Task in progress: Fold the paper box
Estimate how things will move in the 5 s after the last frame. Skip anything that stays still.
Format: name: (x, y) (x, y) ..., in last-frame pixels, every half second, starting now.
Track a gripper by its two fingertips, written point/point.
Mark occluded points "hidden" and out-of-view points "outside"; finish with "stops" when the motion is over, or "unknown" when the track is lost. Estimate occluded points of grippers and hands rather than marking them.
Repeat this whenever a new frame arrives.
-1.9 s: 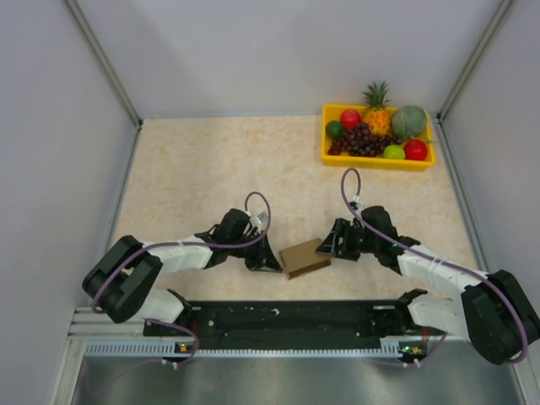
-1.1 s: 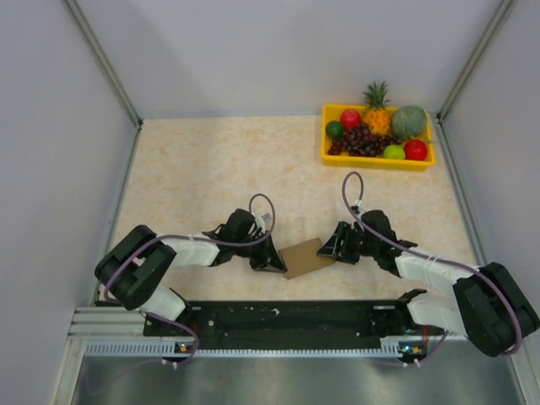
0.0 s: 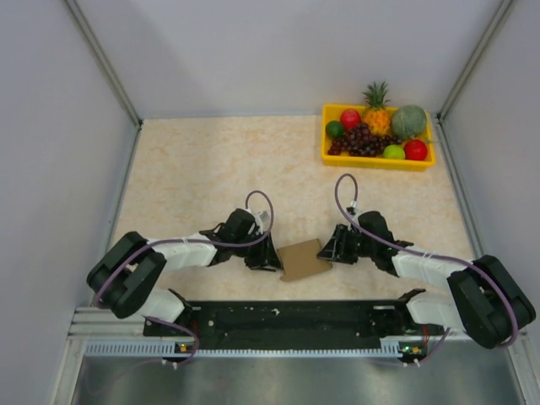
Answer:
robot's left gripper: (276, 269)/(283, 267) (274, 268)/(285, 267) (279, 267)/(286, 266) (277, 267)/(285, 266) (270, 250)/(284, 255) (291, 229)/(302, 234) (298, 226)/(308, 232) (301, 225)/(311, 232) (298, 225)/(309, 238) (303, 245)/(310, 252) (307, 263)/(309, 266)
robot's right gripper: (318, 255)/(325, 257) (318, 253)/(323, 254) (318, 253)/(321, 254) (318, 254)/(321, 255) (317, 254)/(331, 256) (324, 263)/(336, 274) (316, 266)/(322, 275) (318, 266)/(319, 269) (318, 264)/(318, 264) (318, 261)/(323, 271) (325, 257)/(334, 262)

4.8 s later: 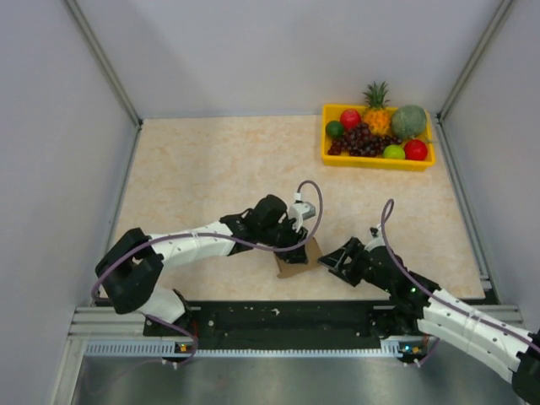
brown paper box: (298, 256) (300, 256) (292, 237) (293, 238) (294, 238) (292, 239) (289, 240) (285, 240) (284, 241) (287, 241) (289, 240)
robot's left gripper: (303, 257)/(307, 261) (305, 271)/(307, 273) (299, 255)/(310, 265) (290, 222)/(295, 225) (293, 245)/(295, 246) (294, 244)/(297, 245) (282, 229)/(296, 233) (253, 242)/(269, 237) (262, 248)/(273, 241) (266, 251)/(268, 250) (271, 247)/(271, 247)
robot's right gripper: (319, 259)/(329, 268) (328, 252)/(341, 257) (318, 256)/(331, 258) (315, 243)/(328, 250) (310, 241)/(323, 249) (306, 233)/(319, 234) (308, 235)/(314, 235) (305, 236)/(308, 236) (302, 237)/(304, 237) (303, 235)/(305, 235) (304, 232)/(318, 237)

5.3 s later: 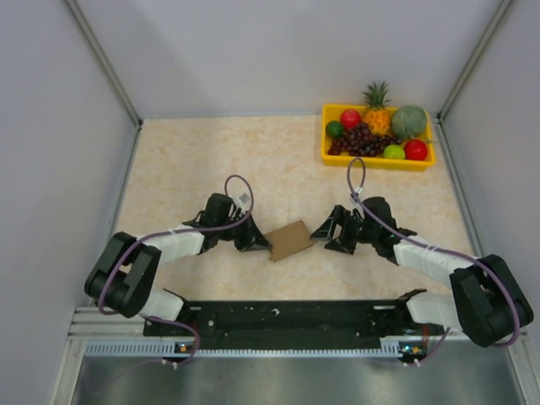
brown paper box: (289, 240) (288, 240) (287, 240) (286, 240) (289, 240) (292, 239) (293, 220) (296, 217) (300, 216) (303, 218) (305, 225)
robot's left gripper: (272, 246)/(272, 246) (258, 245)/(262, 244) (262, 219)/(281, 221) (265, 229)/(282, 232) (276, 235)/(288, 235) (287, 239)/(291, 238) (289, 222)/(290, 219) (292, 213)/(292, 208) (300, 220)/(300, 214) (291, 207)/(298, 207) (245, 208)/(263, 234)
robot's right gripper: (310, 237)/(324, 246) (301, 244)/(306, 251) (301, 247)/(301, 247) (300, 245)/(300, 245) (305, 245)/(305, 245) (306, 242)/(311, 245) (314, 222)/(329, 218) (310, 200)/(321, 213) (309, 200)/(311, 208) (313, 201)/(315, 207) (318, 212)/(320, 217)

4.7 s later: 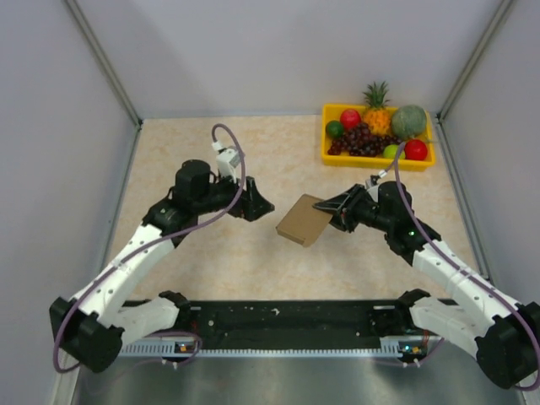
brown paper box: (305, 220) (306, 229) (309, 231) (311, 225) (312, 221) (312, 223) (307, 228) (297, 238) (288, 250) stops
robot's left gripper: (255, 199)/(274, 207) (262, 211)/(274, 246) (305, 234)/(302, 263) (318, 226)/(318, 242) (318, 226)/(319, 237) (319, 224)/(320, 235) (311, 227)/(314, 237) (285, 230)/(289, 240) (286, 241)/(287, 251) (283, 239)/(284, 248) (282, 239)/(283, 248)
robot's right gripper: (315, 206)/(316, 212) (316, 215)/(319, 221) (317, 218)/(319, 224) (322, 213)/(323, 219) (324, 211)/(325, 217) (325, 210)/(327, 219) (327, 206)/(337, 224) (331, 239)/(347, 236) (318, 233)/(322, 226) (317, 244)/(319, 237) (318, 245)/(319, 242)

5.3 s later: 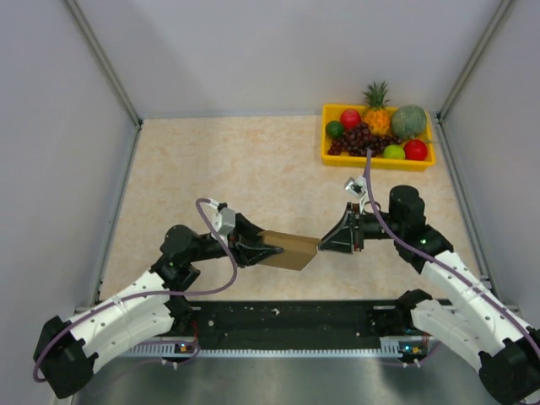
brown paper box: (287, 250) (287, 250) (290, 242) (296, 239) (301, 241) (301, 235) stops
robot's left gripper: (282, 238)/(283, 247) (283, 238)/(284, 247) (283, 230)/(285, 242) (290, 226)/(295, 235) (290, 231)/(298, 242) (277, 225)/(291, 242) (258, 208)/(278, 220) (265, 212)/(274, 219) (274, 226)/(279, 235) (273, 220)/(277, 227) (275, 224)/(277, 227)
robot's right gripper: (318, 245)/(319, 242) (317, 244)/(318, 241) (318, 234)/(318, 234) (324, 228)/(324, 228) (326, 232)/(326, 232) stops

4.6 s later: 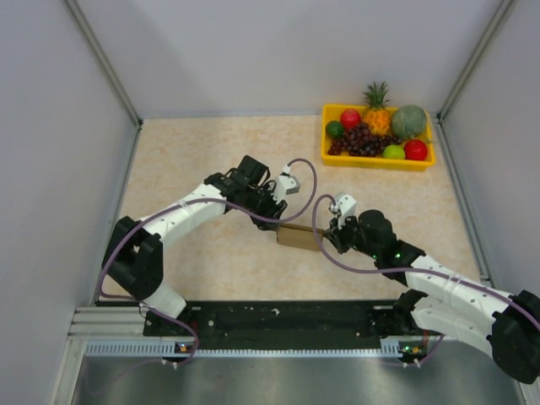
robot's right gripper: (323, 232)/(323, 232) (324, 233)/(324, 233) (324, 233)/(324, 233) (319, 230)/(326, 225) (333, 229)/(338, 226) (329, 223)/(334, 219) (326, 217)/(327, 216) stops

